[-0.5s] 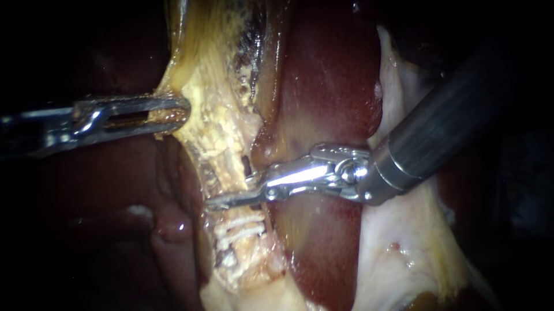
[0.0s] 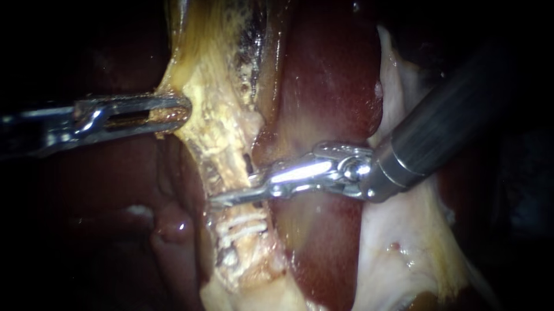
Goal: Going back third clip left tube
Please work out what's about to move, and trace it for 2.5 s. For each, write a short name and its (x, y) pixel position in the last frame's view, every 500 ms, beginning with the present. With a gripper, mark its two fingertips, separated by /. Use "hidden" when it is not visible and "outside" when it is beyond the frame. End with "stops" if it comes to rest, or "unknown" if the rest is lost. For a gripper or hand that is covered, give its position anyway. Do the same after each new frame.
white surgical clip: (232, 197) (246, 192) (240, 191) (237, 190) (247, 190) (252, 189)
yellowish gallbladder with duct: (222, 121) (222, 122) (221, 122) (223, 123) (236, 125) (244, 126)
left gripper: (189, 105)/(187, 119) (186, 106)/(184, 121) (185, 105)/(183, 120) (190, 106)/(189, 121) (222, 112)/(220, 127) (237, 111)/(235, 126)
right gripper: (213, 196)/(209, 203) (250, 175)/(241, 221) (279, 168)/(280, 218) (304, 160)/(314, 214) (313, 150)/(322, 206) (317, 145)/(326, 203)

